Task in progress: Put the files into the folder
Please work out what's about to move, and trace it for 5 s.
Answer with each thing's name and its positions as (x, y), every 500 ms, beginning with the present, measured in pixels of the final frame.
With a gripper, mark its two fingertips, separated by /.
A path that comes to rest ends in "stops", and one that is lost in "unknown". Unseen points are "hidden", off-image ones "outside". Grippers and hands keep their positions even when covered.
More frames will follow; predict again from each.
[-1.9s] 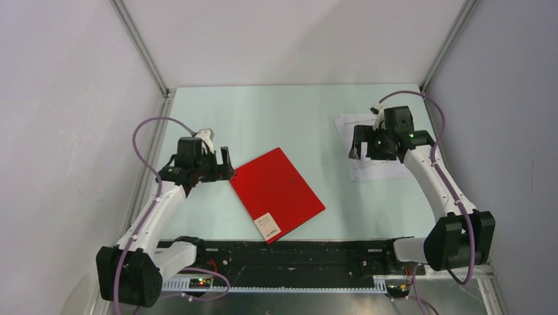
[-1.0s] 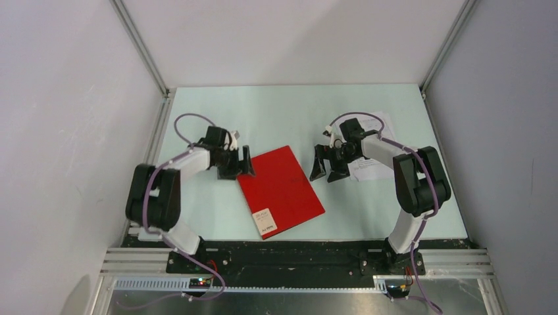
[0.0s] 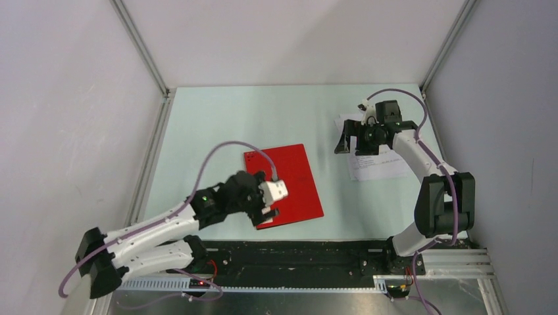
red folder with black interior: (283, 185) (283, 185) (283, 185) (283, 179) (282, 173) (281, 167) (281, 165) (281, 160) (281, 151) stops
robot's left gripper: (262, 188)/(271, 212) (281, 202)/(283, 224) (284, 203)/(285, 224) (282, 197)/(284, 209) (281, 194)/(281, 194) (275, 177)/(278, 194) (272, 186)/(274, 202) (273, 179)/(275, 193) (281, 177)/(281, 178) (282, 169)/(282, 169) (280, 169)/(280, 169)
robot's right gripper: (335, 152)/(354, 154) (340, 153)/(361, 156) (347, 151)/(367, 157) (349, 155)/(369, 162) (342, 165)/(360, 172) (317, 173)/(332, 182) (318, 174)/(333, 182) (319, 174)/(334, 182) (318, 174)/(332, 183) (312, 166)/(324, 177) (310, 145)/(320, 157)

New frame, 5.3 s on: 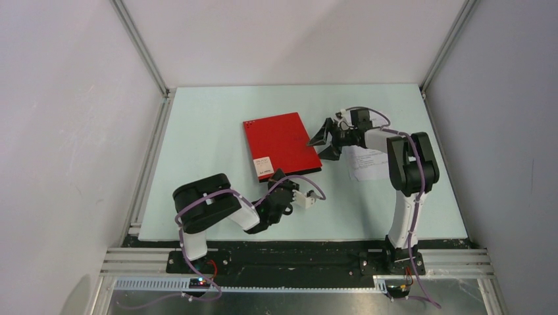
red folder with black interior: (282, 147) (280, 146) (281, 139) (283, 138) (283, 143) (283, 148) (279, 154) (273, 160) stops
robot's left gripper: (279, 169)/(279, 169) (278, 167)/(278, 167) (274, 162)/(276, 171) (266, 152)/(280, 175) (229, 127)/(251, 130) (214, 139)/(233, 129) (172, 120)/(196, 108) (227, 150)/(243, 142) (245, 145)/(256, 138) (256, 142)/(259, 140) (273, 137)/(276, 135)
robot's right gripper: (307, 145)/(315, 157) (304, 148)/(307, 155) (299, 146)/(299, 146) (309, 134)/(309, 134) (301, 141)/(305, 140) (247, 167)/(255, 154) (230, 189)/(238, 176) (270, 149)/(279, 143) (311, 158)/(311, 158) (303, 160)/(303, 160) (293, 160)/(293, 160)

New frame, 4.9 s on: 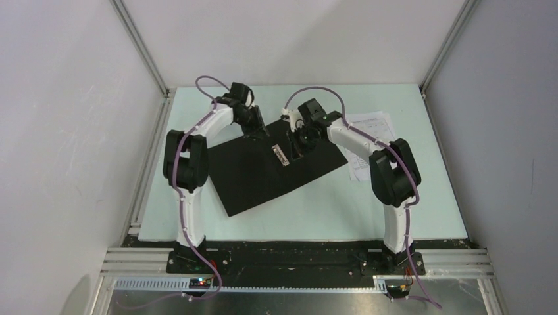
robot's left gripper: (263, 138)/(268, 135) (273, 143)/(275, 142) (271, 149)/(273, 148) (273, 150)/(274, 149) stops
robot's right gripper: (293, 159)/(293, 159) (288, 164)/(288, 164) (291, 164)/(291, 164) (290, 166)/(290, 166) (281, 160)/(281, 160) stops

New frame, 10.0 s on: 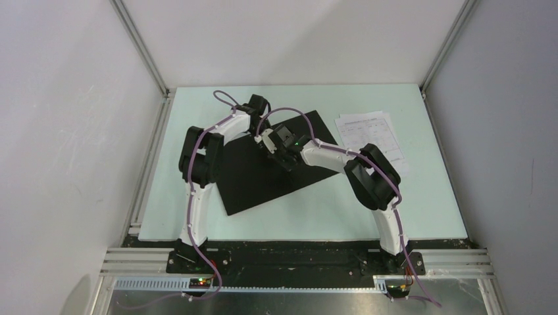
red folder with black interior: (274, 161) (276, 161) (279, 161) (281, 159) (281, 159) (281, 159) (281, 159) (280, 162) (278, 170) stops
robot's left gripper: (277, 150)/(277, 150) (277, 149)/(277, 149) (278, 143)/(284, 140) (275, 121)/(287, 126) (281, 138)/(287, 147) (285, 140)/(292, 150) (282, 147)/(284, 151) (280, 146)/(280, 146) (272, 159)/(272, 159) (276, 142)/(278, 150) (264, 126)/(276, 132)
robot's right gripper: (288, 164)/(289, 164) (291, 148)/(291, 148) (303, 134)/(310, 128) (331, 131)/(349, 123) (333, 133)/(346, 128) (334, 139)/(347, 133) (333, 139)/(346, 134) (330, 142)/(343, 136) (323, 148)/(335, 141) (324, 148)/(337, 143) (329, 148)/(342, 143)

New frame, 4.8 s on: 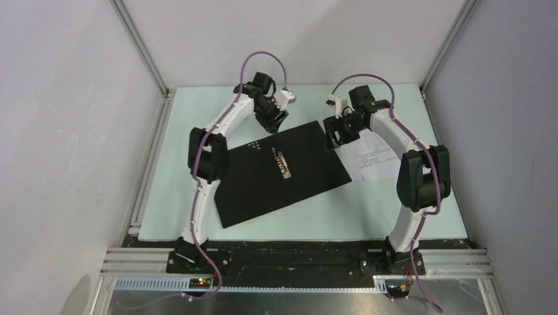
robot's left gripper: (269, 125)/(276, 133) (262, 128)/(275, 133) (259, 123)/(275, 125) (314, 112)/(328, 115) (334, 131)/(346, 130) (338, 142)/(353, 139) (339, 144)/(353, 138) (343, 148)/(355, 142) (343, 148)/(355, 143) (339, 150)/(349, 145) (338, 151)/(346, 148)
robot's right gripper: (326, 150)/(339, 144) (350, 137)/(365, 136) (400, 140)/(418, 144) (401, 156)/(416, 160) (391, 152)/(404, 157) (393, 146)/(408, 149) (387, 144)/(404, 146) (382, 150)/(395, 153) (376, 144)/(385, 151) (380, 142)/(388, 149) (383, 157)/(388, 163)

